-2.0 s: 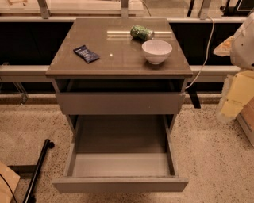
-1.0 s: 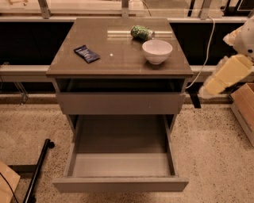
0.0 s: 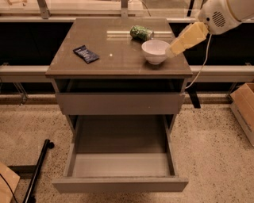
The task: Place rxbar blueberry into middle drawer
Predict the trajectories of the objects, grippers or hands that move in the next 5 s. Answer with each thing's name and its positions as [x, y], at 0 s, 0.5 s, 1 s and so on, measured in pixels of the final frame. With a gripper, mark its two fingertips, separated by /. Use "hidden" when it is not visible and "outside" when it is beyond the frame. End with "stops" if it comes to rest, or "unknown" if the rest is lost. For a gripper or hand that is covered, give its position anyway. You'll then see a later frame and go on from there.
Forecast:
robot gripper: [168, 54]/[197, 17] [161, 59]/[188, 23] [145, 64]/[171, 29] [123, 59]/[151, 28] [104, 51]/[132, 25] [102, 51]/[129, 26] [98, 55]/[125, 34] [97, 57]/[124, 37] [96, 58]/[123, 41] [91, 59]/[119, 43] [81, 60]/[108, 42]

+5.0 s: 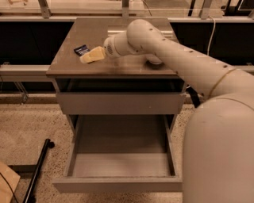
dark blue rxbar blueberry bar: [87, 54] [87, 54] [87, 54] [85, 54] [81, 56] [81, 56] [81, 57] [87, 58] [96, 61] [105, 69] [112, 85]
robot gripper: [81, 60]/[108, 42] [75, 58]/[100, 41] [69, 57]/[94, 42] [70, 56]/[89, 45] [74, 54]/[78, 52] [75, 53]/[78, 51] [78, 51]/[80, 50] [84, 49]/[86, 48] [92, 52]/[94, 50] [101, 60]/[103, 58] [109, 76]/[111, 74]

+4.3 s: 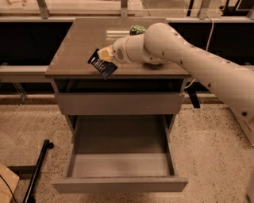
dark blue rxbar blueberry bar: [103, 64] [110, 80] [116, 96] [121, 109] [120, 116] [120, 124] [121, 132] [123, 141] [124, 148] [124, 149] [126, 153]
robot gripper: [98, 54]/[100, 53] [106, 71]/[108, 69] [114, 87]/[116, 85] [119, 100]/[121, 98] [119, 108]/[120, 106] [118, 115]/[120, 113] [120, 124]/[122, 122] [122, 133]/[124, 131] [123, 140]/[125, 138] [124, 142]/[126, 139] [121, 143]/[128, 139]

